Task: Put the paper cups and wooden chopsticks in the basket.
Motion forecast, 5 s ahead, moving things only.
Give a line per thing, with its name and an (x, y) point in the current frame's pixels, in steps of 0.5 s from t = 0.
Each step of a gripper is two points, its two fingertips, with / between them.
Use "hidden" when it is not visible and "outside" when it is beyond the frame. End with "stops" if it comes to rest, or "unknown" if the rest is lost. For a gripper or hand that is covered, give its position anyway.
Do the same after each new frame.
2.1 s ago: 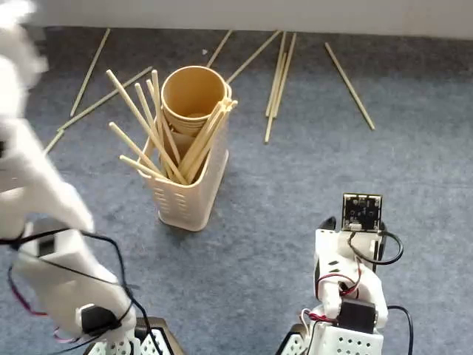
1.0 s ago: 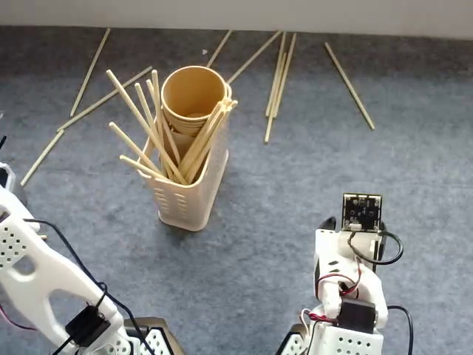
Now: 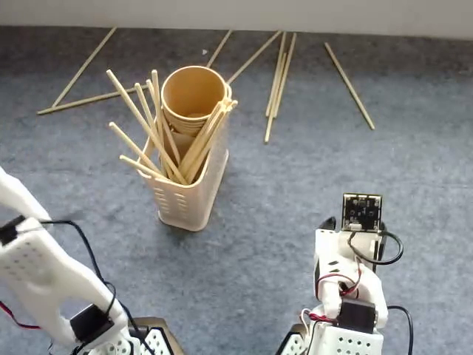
wooden chopstick: hidden hidden (187, 70) (156, 110) (186, 110) (210, 112) (208, 118) (206, 125) stops
left gripper: outside (96, 61)/(105, 63) (175, 100)/(184, 103) (136, 155)/(147, 160) (171, 134)/(180, 137) (198, 116)/(207, 119) outside outside outside outside outside

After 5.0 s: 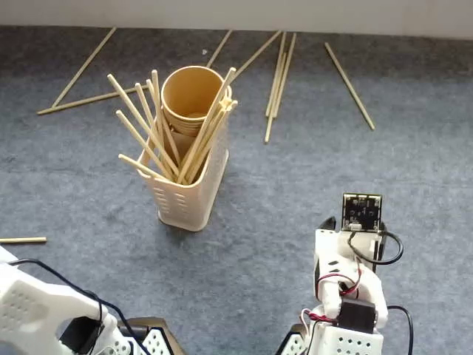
wooden chopstick: (19, 240) (19, 240) hidden hidden hidden (93, 97) (150, 116) (185, 74) (199, 82) (202, 106) (205, 129)
left gripper: outside outside outside outside (121, 38)/(132, 41) (85, 86)/(101, 92) (135, 139)/(146, 145) (176, 80)/(187, 84) (172, 88)/(182, 91) (86, 94)/(98, 94) (0, 100)/(13, 96)

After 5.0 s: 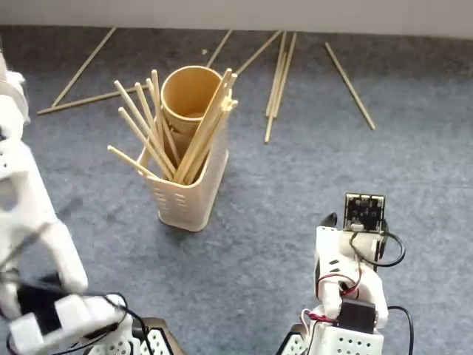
wooden chopstick: (205, 129) (205, 129) (205, 129) (205, 129) (205, 129) (205, 129) (205, 129) (205, 129) (208, 138) (211, 147) (211, 147)
left gripper: (0, 100)/(13, 96) (31, 111)/(52, 109) (49, 108)/(69, 106) (55, 105)/(73, 108) (75, 104)/(89, 115) (67, 102)/(80, 112) (68, 102)/(80, 111) (80, 104)/(87, 112) (47, 71)/(55, 75) (13, 38)/(22, 37) (100, 172)/(109, 172)
right gripper: (335, 214)/(384, 218) (334, 213)/(383, 218) (330, 212)/(379, 217) (330, 212)/(379, 217) (330, 212)/(379, 217) (330, 212)/(379, 217) (330, 212)/(379, 217) (330, 212)/(379, 217) (331, 214)/(366, 217) (333, 217)/(353, 217) (333, 217)/(353, 217)

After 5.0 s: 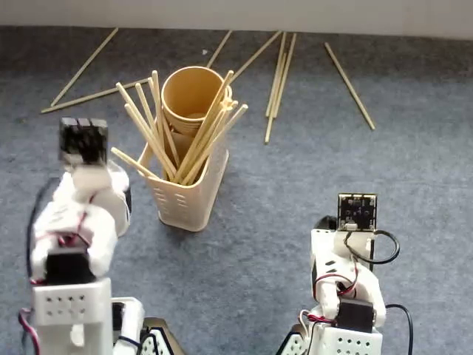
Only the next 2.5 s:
left gripper: (100, 172)/(109, 172) (117, 209)/(126, 209) (120, 246)/(128, 246) (120, 253)/(129, 254) stops

